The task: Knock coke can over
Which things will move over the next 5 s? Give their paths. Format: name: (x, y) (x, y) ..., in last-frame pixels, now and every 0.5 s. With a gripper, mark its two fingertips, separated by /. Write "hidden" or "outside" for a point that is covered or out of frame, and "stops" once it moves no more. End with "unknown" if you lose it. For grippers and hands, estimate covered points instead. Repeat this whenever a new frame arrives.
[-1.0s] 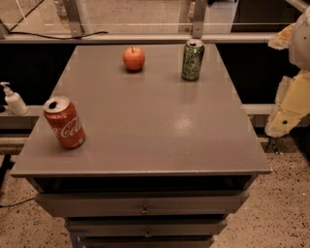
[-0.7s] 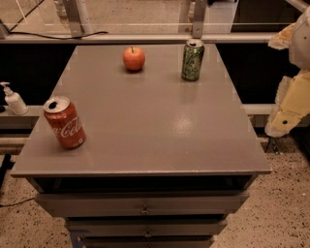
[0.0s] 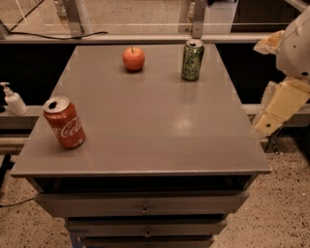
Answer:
red coke can: (65, 123) (65, 123) (65, 123) (65, 123) (65, 123) (65, 123) (65, 123) (65, 123) (64, 121) (73, 114) (89, 99)
robot gripper: (254, 133)/(257, 48) (195, 134)/(203, 51) (142, 136)/(154, 53) (125, 137)/(138, 56) (110, 147)/(127, 70) (87, 153)/(108, 81) (67, 150)/(90, 84) (60, 150)/(82, 96) (55, 138)/(69, 108) (63, 128)/(76, 105) (81, 114)/(93, 91)

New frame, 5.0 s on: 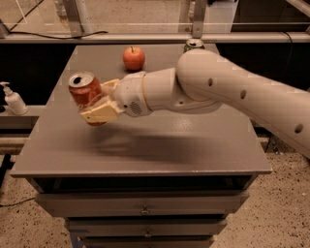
red coke can: (89, 99) (100, 89) (112, 93) (125, 104) (138, 115) (138, 118) (138, 121) stops
robot gripper: (81, 114)/(93, 91) (95, 106)/(103, 83) (111, 110)/(116, 88) (126, 121)/(129, 98) (142, 131)/(143, 109) (143, 134)/(143, 112) (144, 137)/(143, 114) (143, 151)/(142, 101) (142, 156)/(142, 94) (152, 151)/(155, 86) (173, 140)/(178, 71)

